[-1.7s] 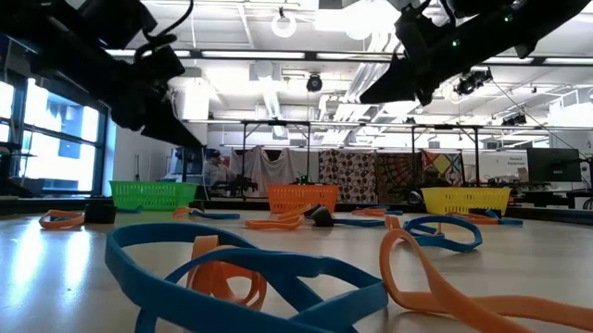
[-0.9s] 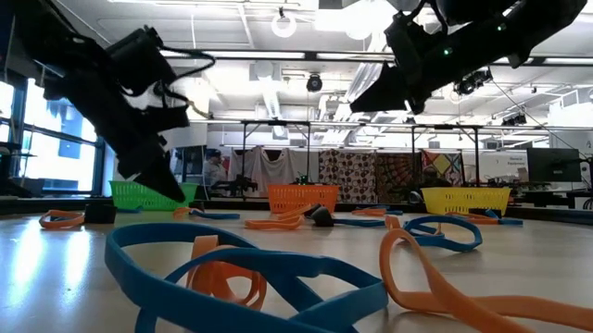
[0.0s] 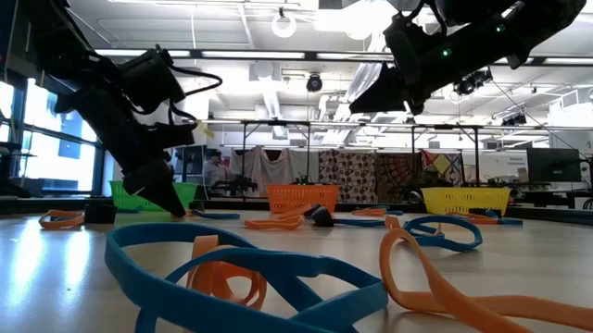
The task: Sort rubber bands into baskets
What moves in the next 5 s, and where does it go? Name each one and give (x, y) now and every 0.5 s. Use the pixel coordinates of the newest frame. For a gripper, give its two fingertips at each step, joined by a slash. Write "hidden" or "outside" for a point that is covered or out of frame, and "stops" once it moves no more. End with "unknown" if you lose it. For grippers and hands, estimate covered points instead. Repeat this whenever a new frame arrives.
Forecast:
orange rubber band: (182, 214) (183, 212) (183, 212) (183, 212) (183, 212) (186, 210) (186, 194) (187, 159) (175, 140) (153, 149) (148, 176)
robot's left gripper: (182, 214)/(183, 215) (191, 188)/(191, 188) (184, 190)/(185, 191) (183, 206)/(185, 209) (186, 213)/(187, 216) (187, 210)/(187, 210) (187, 178)/(187, 178) (188, 142)/(188, 142) (177, 125)/(177, 125) (154, 136)/(154, 136) (153, 170)/(153, 170)

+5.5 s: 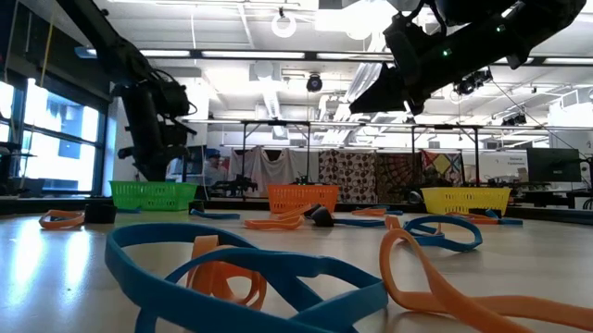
robot's left gripper: (161, 190)/(161, 190) (165, 193)/(165, 194) (163, 189)/(167, 190) (186, 151)/(190, 151) (212, 128)/(215, 127) (221, 114)/(221, 111) stops
robot's right gripper: (350, 110)/(350, 110) (350, 110)/(350, 110) (350, 110)/(350, 110) (351, 113)/(351, 113) (342, 117)/(342, 117) (318, 151)/(325, 156) (318, 188)/(328, 194) (310, 202)/(322, 209) (315, 204)/(327, 210) (306, 181)/(318, 186) (310, 212)/(323, 215)

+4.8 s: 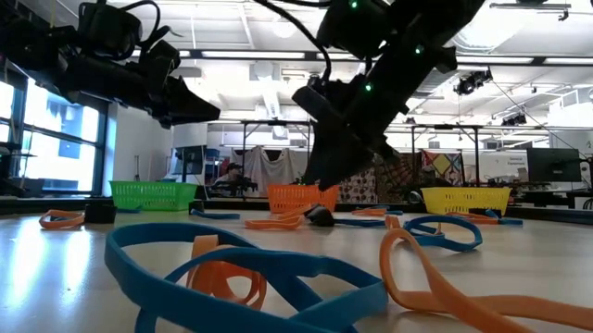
black rubber band: (322, 216) (321, 196) (321, 176) (321, 156) (315, 163) (305, 183) hidden hidden hidden hidden hidden
robot's right gripper: (308, 186)/(320, 191) (313, 217)/(319, 218) (311, 180)/(312, 180) (312, 154)/(312, 154) (307, 162)/(308, 162) (299, 184)/(299, 184) (301, 198)/(301, 198) (300, 200)/(300, 200) (289, 187)/(299, 187) (277, 169)/(278, 169) (276, 170)/(276, 170)

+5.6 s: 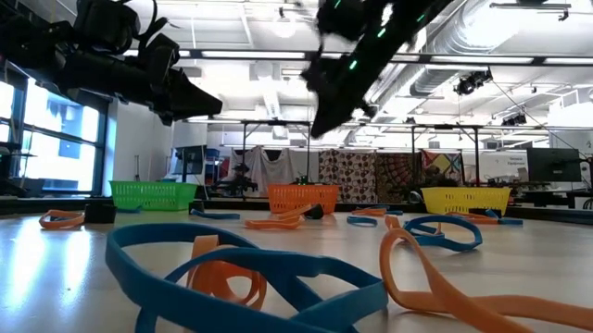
robot's left gripper: (222, 110)/(223, 106) (222, 110)/(223, 106) (222, 110)/(223, 106) (221, 111)/(222, 107) (221, 111)/(222, 107) (221, 111)/(222, 107) (219, 97)/(215, 92) (218, 91)/(212, 87) (220, 94)/(216, 91) stops
robot's right gripper: (313, 135)/(313, 135) (375, 83)/(375, 83) (497, 51)/(497, 51) outside outside outside outside outside outside outside (445, 86)/(445, 86)

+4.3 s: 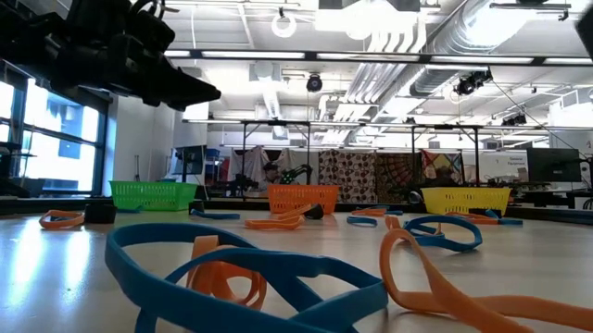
blue rubber band: hidden hidden (442, 95) (432, 96) (429, 98) (425, 100) (424, 102) (424, 102) (434, 112) (450, 128) (452, 155)
robot's right gripper: outside (477, 102)/(477, 102) (429, 82)/(429, 82) (419, 90)/(419, 90) (418, 94)/(418, 94) (418, 94)/(418, 94) (414, 93)/(414, 93) (415, 94)/(415, 94) (444, 109)/(444, 109) (440, 118)/(440, 118) (444, 143)/(444, 143)

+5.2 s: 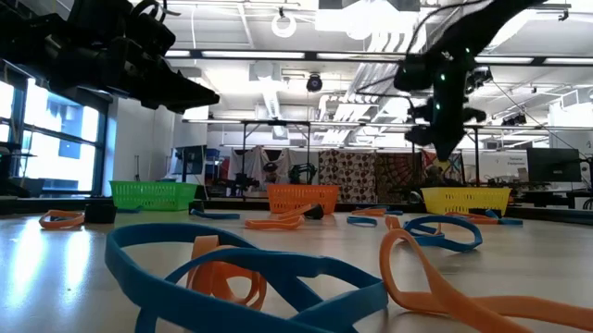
blue rubber band: (449, 168) (456, 180) (460, 184) hidden hidden hidden hidden hidden hidden hidden hidden
robot's right gripper: (443, 162)/(443, 162) (448, 175)/(448, 175) (453, 177)/(453, 177) (454, 179)/(457, 178) (450, 177)/(456, 175) (403, 148)/(403, 148) (367, 122)/(367, 122) (364, 119)/(364, 119) (361, 123)/(361, 123) (333, 133)/(333, 133) (325, 175)/(326, 176)

